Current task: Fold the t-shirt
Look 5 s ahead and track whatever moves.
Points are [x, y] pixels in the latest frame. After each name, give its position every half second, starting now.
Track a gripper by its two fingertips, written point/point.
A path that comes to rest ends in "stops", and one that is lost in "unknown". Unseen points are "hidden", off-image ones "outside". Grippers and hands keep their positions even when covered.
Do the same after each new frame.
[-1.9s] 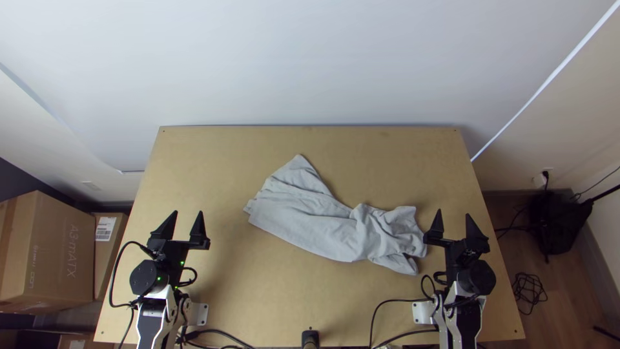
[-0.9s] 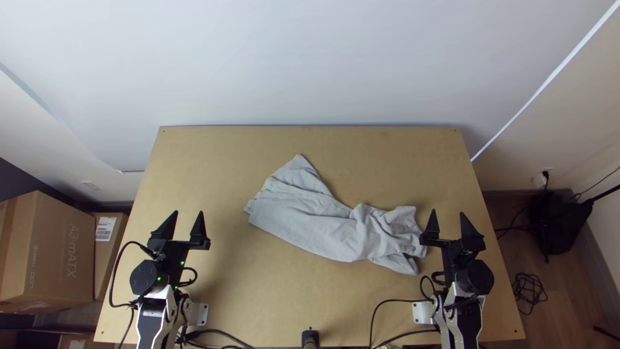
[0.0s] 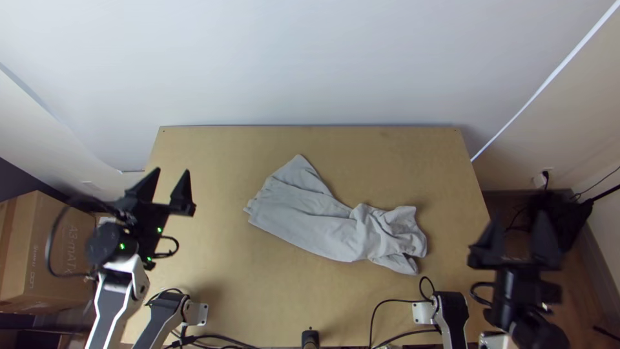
light grey t-shirt: [331, 219] [331, 219] [331, 219] [331, 219] [331, 219] [331, 219] [334, 217] [336, 217] [337, 205] [338, 193] [339, 181]
robot's left gripper: [164, 166]/[196, 170] [201, 132]/[231, 134] [233, 169]/[255, 164] [234, 175]/[256, 169] [234, 176]/[256, 170] [234, 176]/[256, 170] [249, 183]/[271, 183] [259, 187]/[280, 188] [260, 188]/[281, 189] [261, 181]/[281, 182] [198, 120]/[225, 117]
robot's right gripper: [496, 201]/[542, 203] [466, 141]/[504, 146] [438, 181]/[469, 190] [424, 219]/[448, 232] [411, 222]/[434, 233] [397, 219]/[420, 228] [412, 209]/[435, 219] [418, 201]/[440, 214] [419, 200]/[441, 213] [424, 196]/[445, 210] [431, 141]/[455, 152]

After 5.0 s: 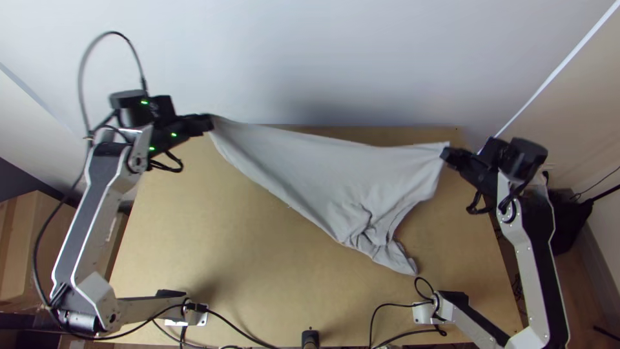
light grey t-shirt: [339, 181] [325, 184] [310, 187] [296, 237] [296, 256] [302, 245] [309, 208] stops
robot's left gripper: [198, 120]/[225, 117] [86, 72]/[124, 64] outside/[3, 158] [44, 158]/[89, 160] [168, 183]/[195, 179] [195, 165]/[217, 159] [207, 135]/[228, 129] [194, 108]/[216, 99] [162, 129]/[187, 116] [177, 203]/[205, 201] [172, 221]/[200, 222]
robot's right gripper: [431, 141]/[455, 152] [453, 60]/[487, 65] outside [485, 132]/[518, 126] [386, 176]/[410, 176] [375, 155]/[397, 159] [381, 125]/[401, 131] [401, 105]/[421, 115] [433, 131]/[454, 147] [418, 205]/[439, 222] [396, 245]/[419, 257]

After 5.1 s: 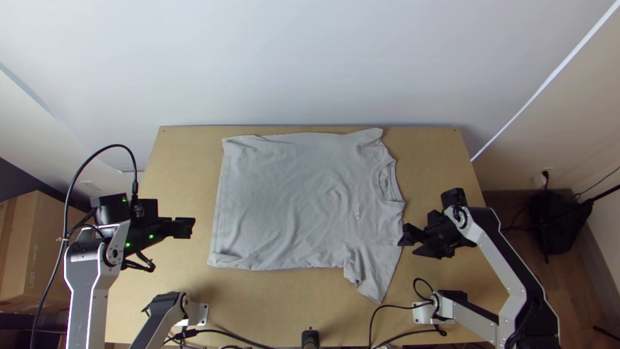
light grey t-shirt: [309, 206] [309, 206] [310, 206] [310, 206] [310, 206] [311, 205] [308, 192] [298, 164] [291, 128] [307, 150] [312, 192]
robot's left gripper: [172, 221]/[200, 222] [171, 223]/[200, 224] [176, 242]/[203, 248] [187, 257]/[209, 267] [198, 256]/[217, 266] [207, 259]/[224, 271] [194, 228]/[216, 233] [182, 165]/[182, 165] [121, 97]/[158, 92] outside/[33, 76] [29, 136]/[37, 135]
robot's right gripper: [393, 243]/[416, 255] [388, 237]/[409, 248] [388, 239]/[410, 249] [390, 234]/[412, 244] [392, 234]/[414, 245] [393, 234]/[415, 244] [400, 228]/[422, 240] [411, 163]/[436, 170] [433, 98]/[464, 102] [560, 78]/[603, 80] [553, 114]/[593, 114]

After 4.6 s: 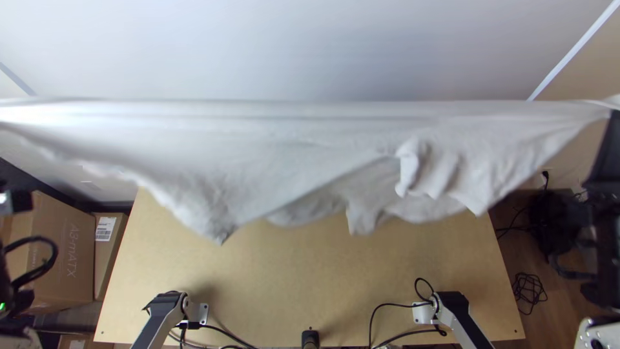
light grey t-shirt: [310, 158] [313, 202] [316, 247] [316, 247] [314, 224] [316, 211] [316, 213] [317, 219] stops
robot's left gripper: outside [110, 158]/[110, 158] [180, 190]/[204, 190] [195, 167]/[215, 165] [214, 142]/[214, 142] [218, 143]/[218, 143] [206, 151]/[224, 145] [219, 171]/[219, 171] [213, 189]/[234, 182] [196, 188]/[218, 183] [184, 183]/[209, 179]
robot's right gripper: [600, 95]/outside [490, 131]/[526, 132] [404, 190]/[429, 193] [389, 166]/[412, 171] [380, 147]/[401, 152] [380, 133]/[400, 139] [381, 144]/[402, 151] [388, 157]/[409, 165] [389, 165]/[411, 173] [417, 161]/[439, 172] [416, 222]/[441, 231]

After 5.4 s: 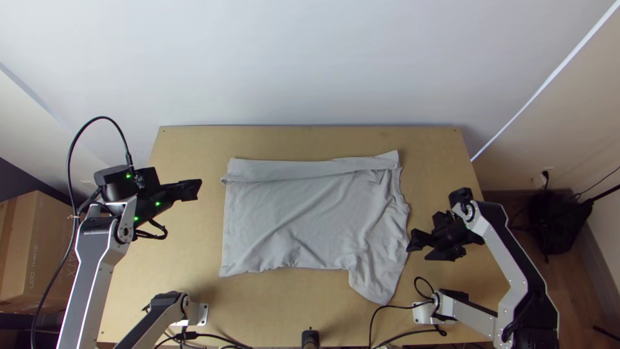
light grey t-shirt: [318, 219] [318, 219] [318, 219] [317, 219] [317, 219] [317, 219] [317, 219] [317, 218] [317, 213] [316, 204] [316, 195]
robot's left gripper: [181, 186]/[206, 182] [178, 188]/[204, 185] [178, 189]/[204, 185] [188, 206]/[214, 207] [195, 250]/[219, 263] [215, 271]/[235, 288] [218, 273]/[239, 288] [218, 263]/[239, 277] [216, 261]/[216, 261] [217, 238]/[217, 238] [211, 200]/[231, 208]
robot's right gripper: [403, 250]/[427, 259] [395, 251]/[418, 258] [385, 269]/[410, 272] [381, 275]/[406, 277] [380, 276]/[405, 277] [378, 268]/[402, 270] [378, 268]/[402, 269] [379, 268]/[404, 269] [389, 250]/[413, 254] [388, 223]/[413, 227] [387, 192]/[411, 198]

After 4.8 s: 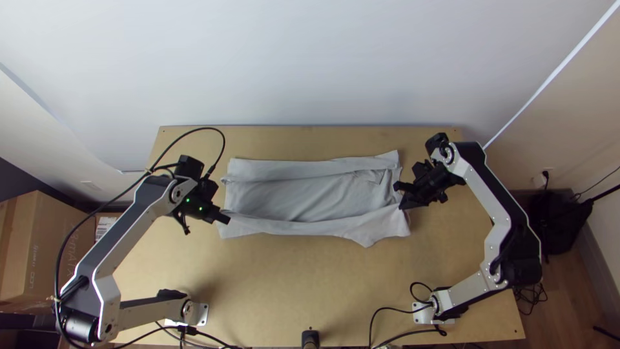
light grey t-shirt: [316, 198] [316, 190] [317, 185] [317, 184] [317, 184] [317, 184] [317, 184] [308, 185] [287, 188] [256, 185] [272, 179]
robot's left gripper: [219, 219]/[219, 219] [215, 184]/[234, 191] [228, 169]/[228, 169] [223, 169]/[245, 173] [206, 175]/[225, 172] [209, 185]/[225, 179] [224, 184]/[239, 178] [240, 184]/[257, 180] [201, 193]/[218, 185] [172, 179]/[190, 170] [205, 138]/[226, 135]
robot's right gripper: [387, 206]/[411, 211] [387, 178]/[409, 184] [383, 160]/[404, 166] [380, 159]/[400, 167] [389, 136]/[404, 151] [389, 137]/[398, 154] [393, 134]/[402, 151] [393, 138]/[402, 155] [392, 146]/[401, 163] [391, 150]/[400, 166] [396, 147]/[405, 164]

